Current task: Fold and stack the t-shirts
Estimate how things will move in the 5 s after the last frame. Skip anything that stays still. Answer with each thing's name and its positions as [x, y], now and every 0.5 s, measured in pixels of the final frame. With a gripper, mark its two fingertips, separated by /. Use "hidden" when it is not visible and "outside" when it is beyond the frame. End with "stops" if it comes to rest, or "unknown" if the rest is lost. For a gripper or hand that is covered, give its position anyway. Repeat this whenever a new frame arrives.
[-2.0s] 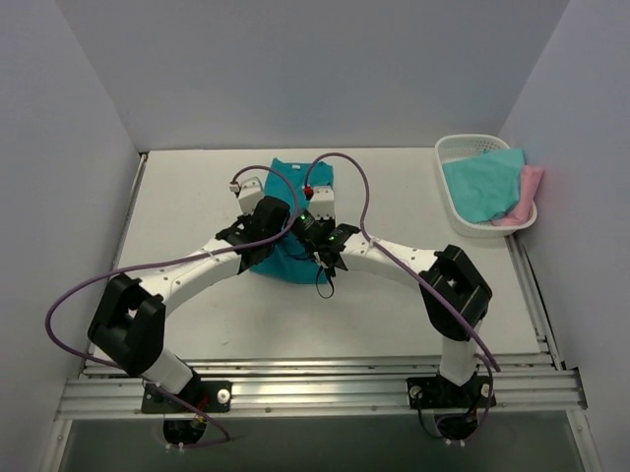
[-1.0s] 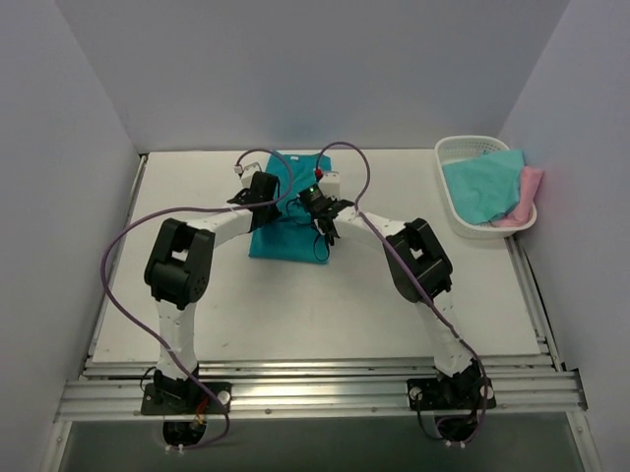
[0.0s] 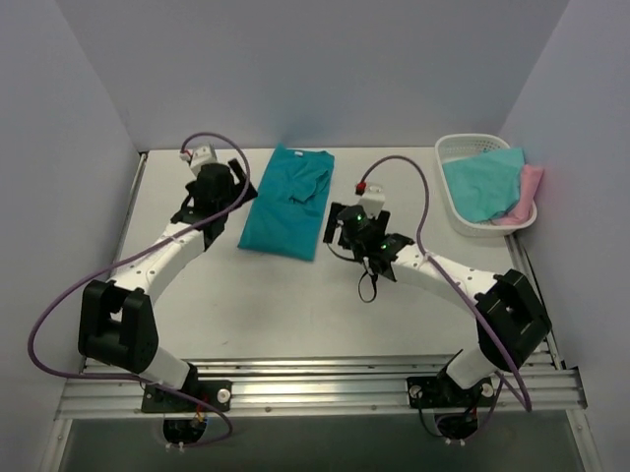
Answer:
dark teal t-shirt: [289, 205] [289, 205] [289, 205] [289, 205] [293, 211] [302, 225] [325, 248] [324, 245] [317, 244] [310, 234] [311, 214]
left gripper: [225, 204]/[257, 194] [231, 249]/[256, 236] [234, 257]/[256, 242] [245, 249]/[254, 242] [256, 255]/[262, 250] [275, 272]/[280, 269] [291, 295]/[296, 291] [295, 251]/[300, 247] [305, 214]/[310, 211] [297, 198]/[302, 196] [280, 174]/[307, 161]
right gripper: [326, 241]/[358, 248] [305, 266]/[335, 273] [289, 265]/[316, 273] [298, 261]/[308, 263] [308, 264]/[313, 265] [325, 273]/[330, 274] [350, 281]/[355, 283] [348, 263]/[353, 265] [344, 231]/[349, 233] [336, 208]/[341, 210] [333, 185]/[361, 193]

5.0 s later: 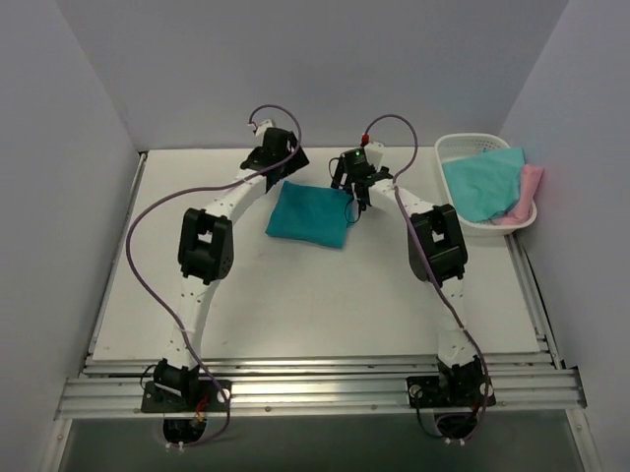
dark teal t-shirt: [311, 214] [311, 214] [311, 214] [311, 216] [289, 209] [251, 192] stops
left gripper: [282, 175]/[308, 162] [247, 152]/[278, 134] [285, 201]/[310, 190] [310, 213]/[326, 209] [287, 201]/[301, 197] [229, 179]/[249, 171] [221, 185]/[248, 172] [221, 225]/[243, 209] [226, 224]/[245, 208] [223, 224]/[242, 202] [219, 214]/[236, 194]
right gripper: [333, 186]/[360, 194] [346, 160]/[380, 171] [351, 217]/[384, 227] [367, 231]/[398, 242] [374, 235]/[404, 246] [376, 242]/[406, 252] [379, 252]/[408, 261] [383, 257]/[410, 266] stops

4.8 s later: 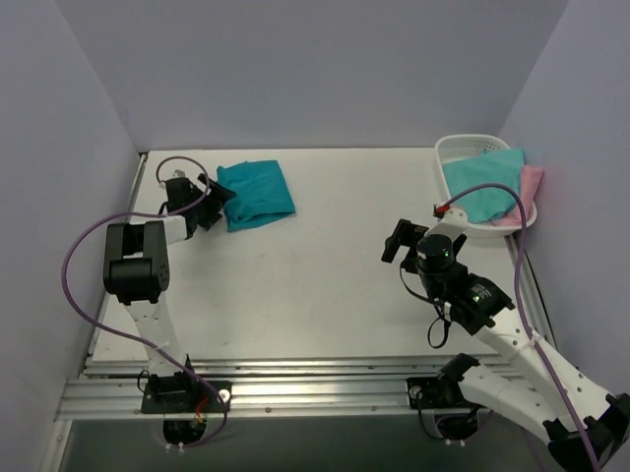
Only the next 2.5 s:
dark teal t-shirt: [255, 195] [256, 190] [243, 184] [193, 184] [179, 187] [178, 188]
left gripper: [218, 218]/[236, 195] [223, 205]/[234, 192] [212, 192]/[218, 187] [159, 182]/[166, 175] [140, 185]/[158, 160] [146, 148]/[169, 118]

